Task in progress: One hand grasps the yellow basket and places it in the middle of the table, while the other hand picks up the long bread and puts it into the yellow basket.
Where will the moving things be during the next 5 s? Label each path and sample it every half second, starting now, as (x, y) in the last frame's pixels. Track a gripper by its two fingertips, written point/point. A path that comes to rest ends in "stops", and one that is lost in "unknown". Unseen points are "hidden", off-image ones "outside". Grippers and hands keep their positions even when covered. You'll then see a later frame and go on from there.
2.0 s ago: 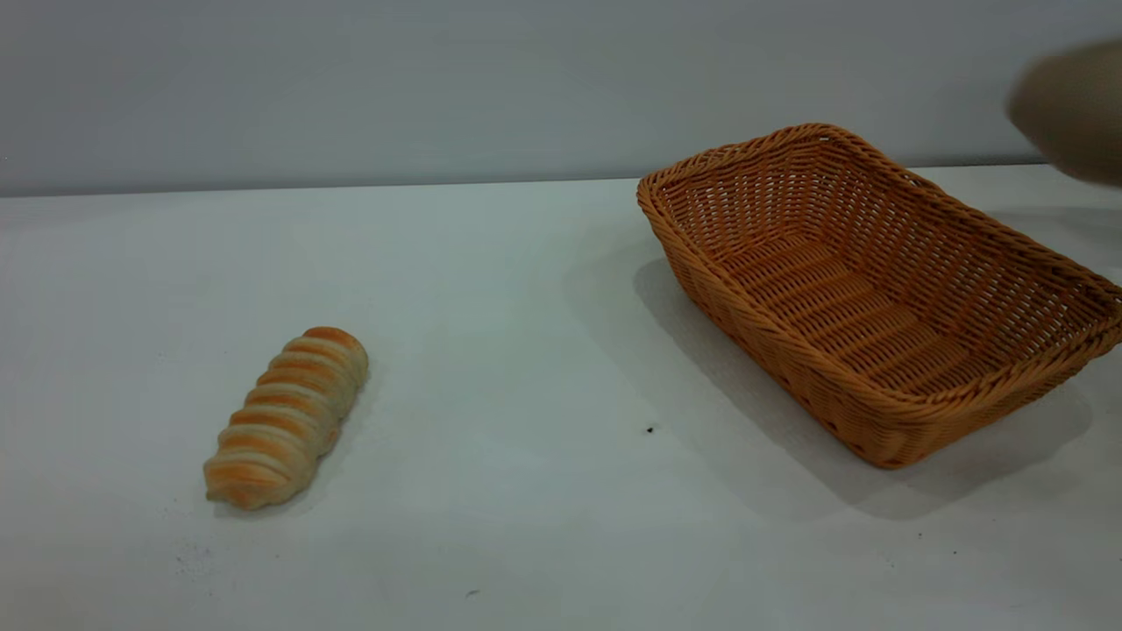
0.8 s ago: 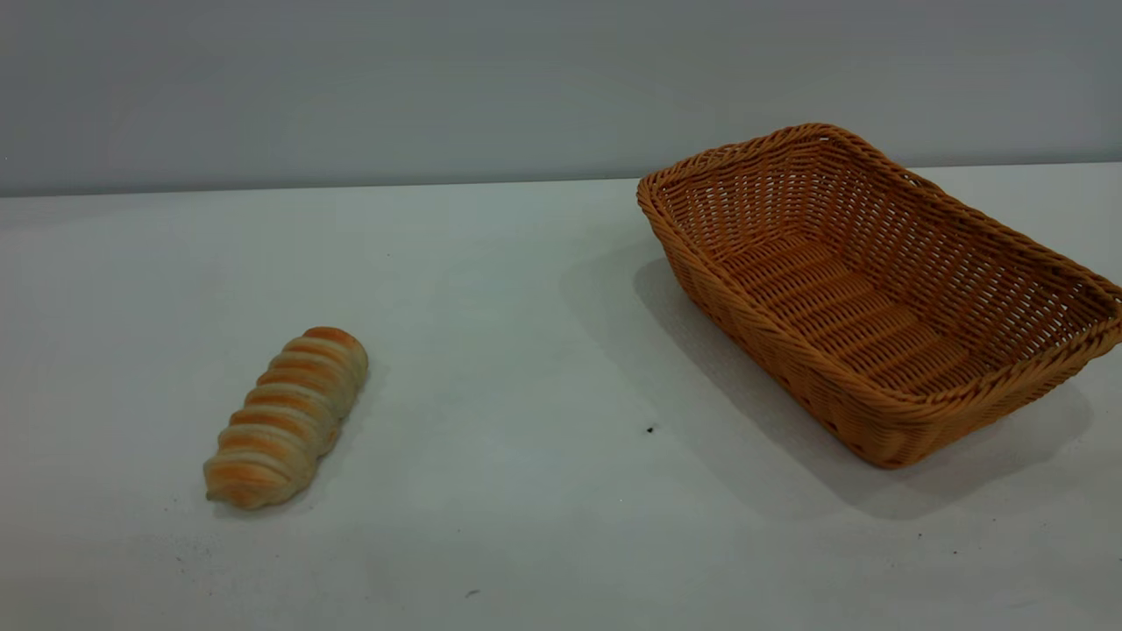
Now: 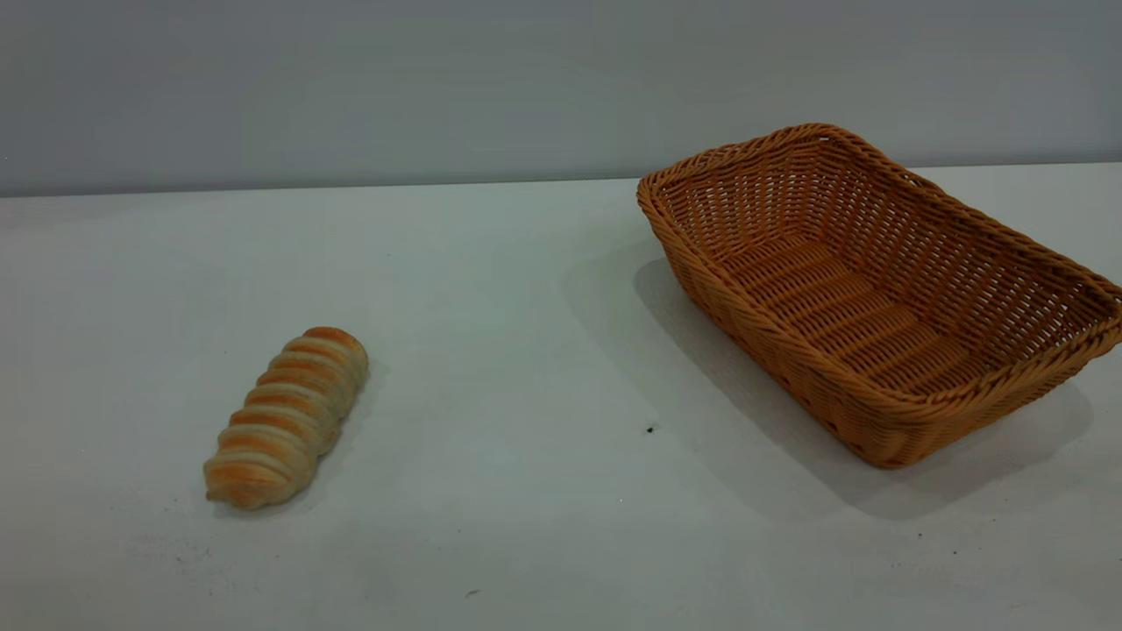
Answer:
yellow-brown wicker basket: (882, 293) (882, 293) (882, 293) (882, 293) (882, 293) (882, 293) (882, 293) (881, 292) (853, 283) (805, 273) (749, 296)
robot's left gripper: outside outside outside outside outside (272, 2)/(318, 17) stops
robot's right gripper: outside outside (1091, 318)/outside (1011, 219)/(1091, 271) (1071, 264)/outside (1056, 333)/outside (1023, 322)/(1092, 382) (978, 371)/(1027, 420) (955, 368)/(991, 405) (942, 408)/(951, 417) (941, 371)/(951, 378)

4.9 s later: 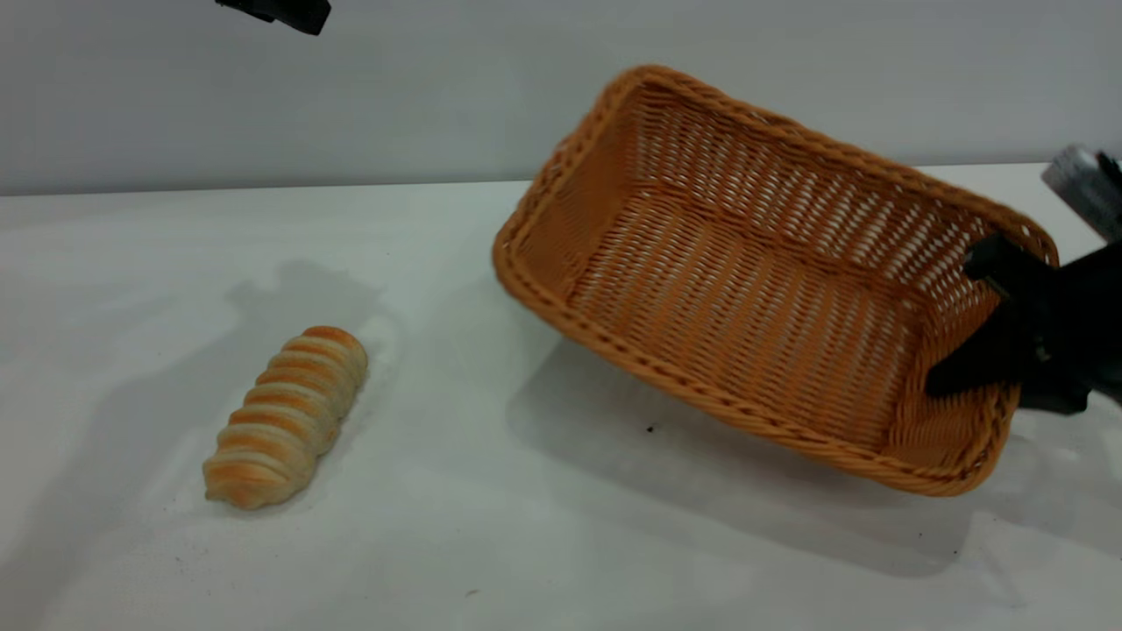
yellow-brown wicker basket: (773, 284) (675, 333) (616, 369) (583, 386) (544, 388) (543, 402) stops
robot's left gripper: (279, 4)/(324, 18) (282, 8)/(324, 22) (285, 16)/(327, 30) (285, 16)/(327, 30) (285, 16)/(327, 30) (285, 17)/(327, 30) (285, 17)/(327, 31) (286, 18)/(327, 31) (282, 18)/(324, 30) (213, 81)/(258, 79) (235, 206)/(275, 199)
robot's right gripper: (938, 387)/(948, 396) (936, 399)/(946, 405) (778, 413)/(789, 417) (803, 414)/(815, 418) (751, 434)/(763, 438) (729, 442)/(793, 460) (751, 363)/(815, 380) (832, 240)/(896, 256) outside outside outside

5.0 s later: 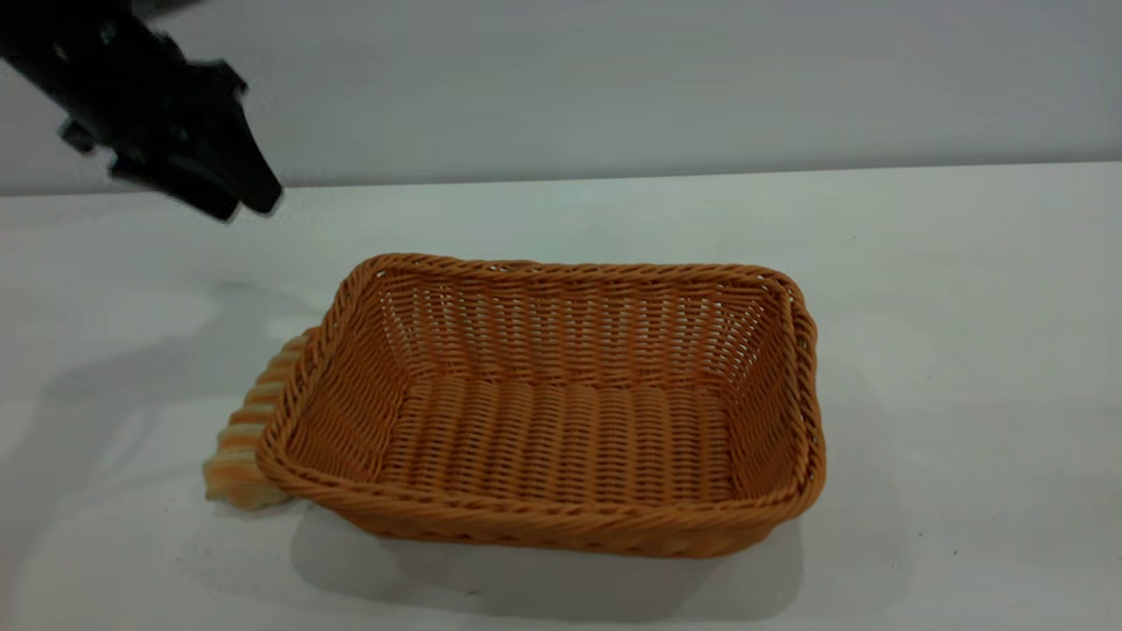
long ridged bread: (287, 417) (287, 417) (287, 417) (287, 417) (286, 417) (281, 415) (276, 413) (274, 410) (259, 367) (277, 270) (294, 173)
robot's left gripper: (235, 206)/(275, 199) (213, 221)/(247, 203) (235, 281)/(262, 255) (222, 332)/(253, 311) (263, 378)/(294, 361) (242, 393)/(276, 378) (251, 394)/(264, 388) (254, 393)/(256, 393) (238, 342)/(239, 342) (185, 250)/(185, 250) (225, 131)/(225, 131)

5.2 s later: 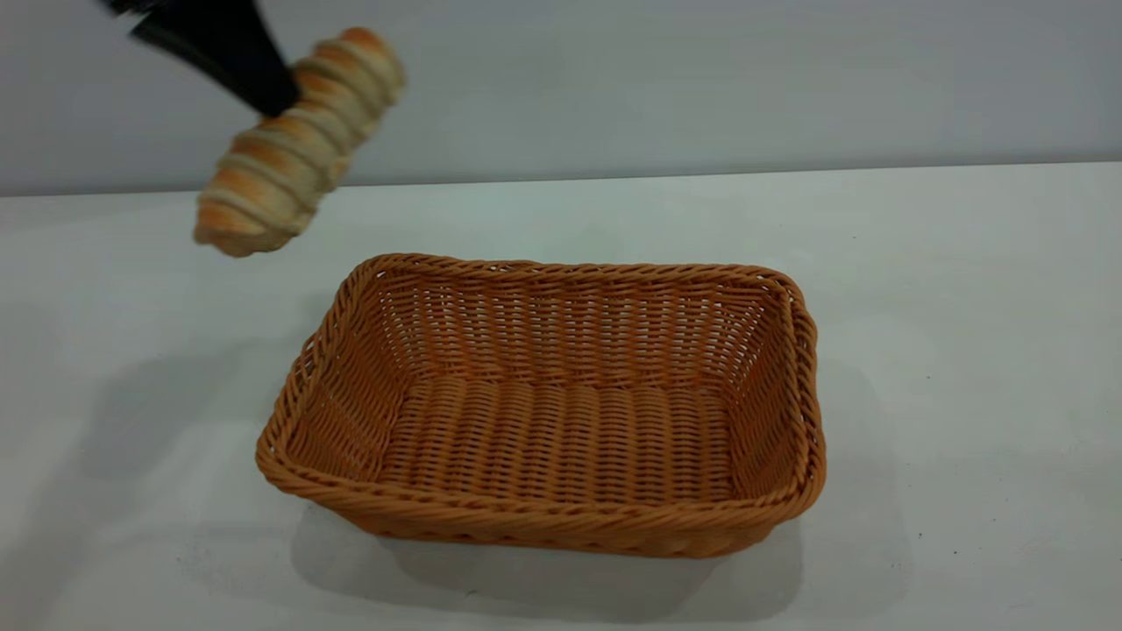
long ridged bread: (300, 142) (390, 217) (480, 292) (507, 367) (515, 428) (516, 442) stops
robot's left gripper: (281, 106)/(281, 106) (439, 176)/(440, 176) (505, 259)/(505, 260) (523, 333)/(523, 333) (506, 328)/(512, 346) (529, 162)/(555, 193) outside outside outside outside outside

